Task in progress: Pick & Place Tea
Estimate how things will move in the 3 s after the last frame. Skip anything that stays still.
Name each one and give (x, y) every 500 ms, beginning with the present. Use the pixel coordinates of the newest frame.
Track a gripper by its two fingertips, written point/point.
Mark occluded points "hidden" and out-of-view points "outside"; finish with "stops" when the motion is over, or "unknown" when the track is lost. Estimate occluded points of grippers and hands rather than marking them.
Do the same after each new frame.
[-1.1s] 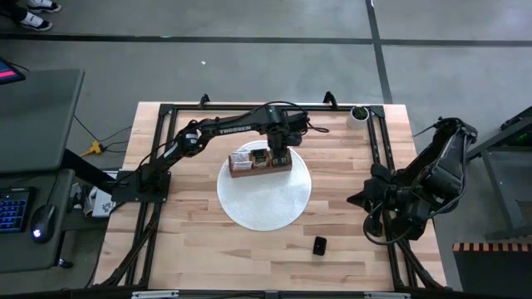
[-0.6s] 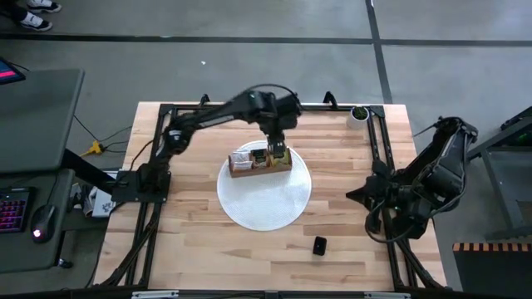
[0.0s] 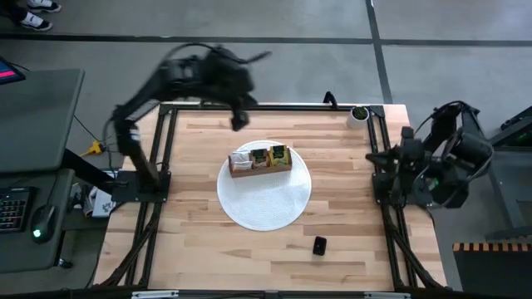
robot's left gripper: (260, 105)/(260, 105) (211, 112)/(211, 112) (208, 140)/(208, 140) (211, 143)/(211, 143) (209, 148)/(209, 148) stops
robot's right gripper: (364, 159)/(365, 158) (368, 138)/(368, 138) (358, 144)/(358, 143) (346, 145)/(346, 144) (350, 141)/(350, 140) (348, 144)/(348, 144) (344, 149)/(344, 148)

